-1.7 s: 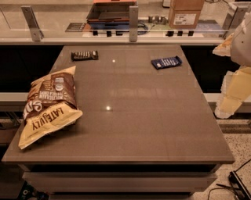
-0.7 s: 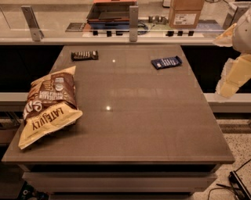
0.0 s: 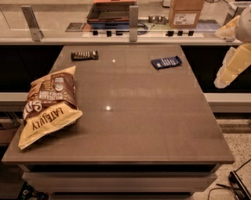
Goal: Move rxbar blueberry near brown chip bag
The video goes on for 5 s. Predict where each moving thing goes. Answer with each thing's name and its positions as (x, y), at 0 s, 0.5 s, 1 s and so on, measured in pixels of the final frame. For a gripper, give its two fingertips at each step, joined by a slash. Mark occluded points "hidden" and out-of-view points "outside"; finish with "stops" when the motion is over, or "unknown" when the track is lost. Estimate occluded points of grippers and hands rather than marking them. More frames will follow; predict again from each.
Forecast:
robot gripper: (219, 85)/(216, 34) (219, 75)/(217, 27) (214, 71)/(215, 26) (206, 68)/(211, 29) (198, 66)/(207, 32) (189, 67)/(199, 36) (185, 67)/(197, 38) (184, 66)/(196, 38) (181, 66)/(194, 39) (178, 67)/(190, 42) (175, 69)/(185, 44)

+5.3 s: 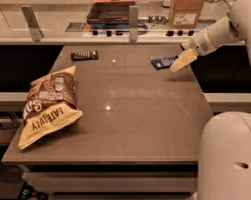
blue snack bar: (167, 62) (167, 62) (167, 62) (167, 62) (167, 62) (163, 65) (161, 65) (160, 64) (160, 64) (162, 64) (166, 64)
robot gripper: (173, 69)/(182, 45) (171, 70)/(180, 47) (170, 71)/(179, 48) (169, 71)/(177, 50) (167, 71)/(175, 52) (166, 68)/(170, 57) (165, 67)/(167, 58) (165, 66)/(167, 58) (165, 66)/(167, 58) (167, 64)/(169, 57) (175, 55)/(173, 53)

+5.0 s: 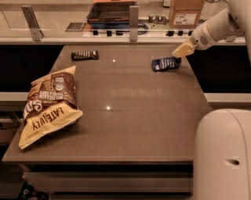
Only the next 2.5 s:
robot gripper: (175, 55)/(173, 53) (178, 56)/(175, 53) (175, 60)/(173, 57) (174, 60)/(172, 57) (171, 65)/(176, 52) (169, 71)/(181, 46)

